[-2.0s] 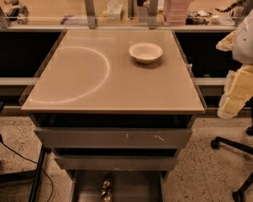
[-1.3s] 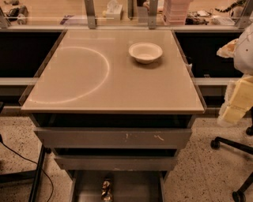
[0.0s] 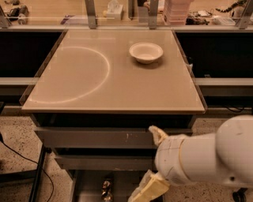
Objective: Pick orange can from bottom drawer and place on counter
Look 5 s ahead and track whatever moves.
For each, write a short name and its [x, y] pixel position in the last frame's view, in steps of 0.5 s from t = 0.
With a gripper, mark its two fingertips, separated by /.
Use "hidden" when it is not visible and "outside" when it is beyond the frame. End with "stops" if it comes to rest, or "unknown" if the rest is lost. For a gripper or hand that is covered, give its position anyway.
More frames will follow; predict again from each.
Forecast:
robot gripper: [150, 128]/[130, 200] [143, 141]/[127, 200] [136, 155]/[124, 200] [133, 161]/[120, 200] [130, 166]/[117, 200] [128, 166]/[114, 200] [128, 166]/[113, 200] [126, 171]/[110, 200] [124, 177]/[109, 200] stops

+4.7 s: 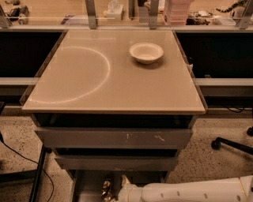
robot gripper: [123, 176]/[108, 200] [122, 176]/[108, 200] [122, 176]/[108, 200] [122, 176]/[107, 200] [119, 177]/[104, 200] [116, 176]/[102, 200] [115, 176]/[100, 200] [114, 176]/[98, 200] [114, 177]/[99, 200] [113, 180]/[99, 200] [110, 183]/[97, 200]

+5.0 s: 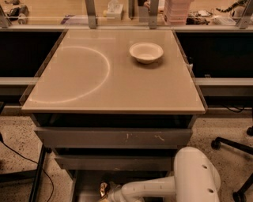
orange can: [105, 191] [108, 190] [111, 189] [117, 187] [128, 186] [135, 186] [134, 187] [134, 183] [134, 176] [135, 169] [135, 161]
robot gripper: [110, 183]/[97, 200] [114, 183]/[102, 200] [117, 183]/[107, 198] [123, 182]/[114, 197] [133, 181]/[125, 197] [140, 182]/[131, 198] [140, 183]/[131, 200] [139, 177]/[131, 195] [139, 170]/[130, 190] [140, 162]/[131, 184] [140, 154]/[132, 177]

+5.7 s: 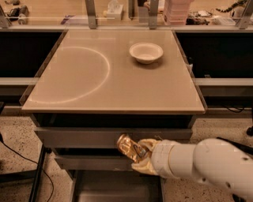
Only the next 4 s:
orange can: [134, 150] [128, 130] [122, 115] [117, 103] [117, 89] [119, 86] [120, 85] [119, 87] [119, 90]
robot gripper: [139, 142]/[132, 166] [134, 120]/[129, 146] [129, 104]/[125, 131] [124, 92]/[120, 119] [124, 79]/[119, 104] [127, 76]/[121, 100] [128, 75]/[121, 99] [130, 70]/[121, 102] [132, 65]/[121, 105]

